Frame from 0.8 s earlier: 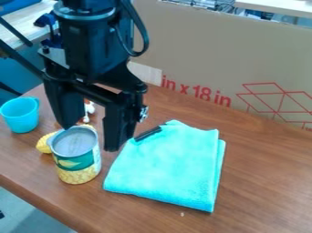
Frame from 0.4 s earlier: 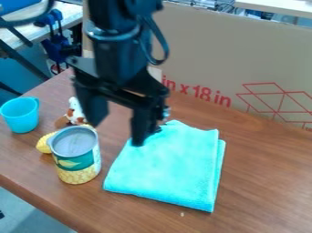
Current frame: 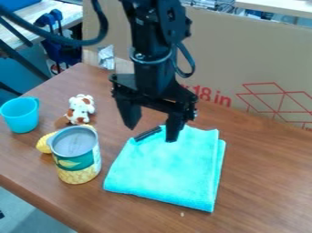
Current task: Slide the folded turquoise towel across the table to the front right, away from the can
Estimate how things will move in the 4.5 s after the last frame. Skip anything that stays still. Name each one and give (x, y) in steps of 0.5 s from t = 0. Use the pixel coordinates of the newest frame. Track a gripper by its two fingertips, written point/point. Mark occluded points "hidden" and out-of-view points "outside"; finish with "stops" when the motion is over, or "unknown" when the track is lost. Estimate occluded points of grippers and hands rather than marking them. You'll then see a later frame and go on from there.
folded turquoise towel: (170, 167) (170, 167) (170, 167) (172, 167) (220, 174) (255, 189) (262, 209) (258, 217) stops
black robot gripper: (132, 129)/(171, 141) (150, 149)/(187, 154) (145, 165)/(180, 172) (145, 171)/(178, 179) (193, 174)/(227, 184) (228, 188)/(266, 201) (232, 185)/(274, 207) (206, 155)/(251, 183) (176, 129)/(222, 156) (153, 109)/(199, 135)

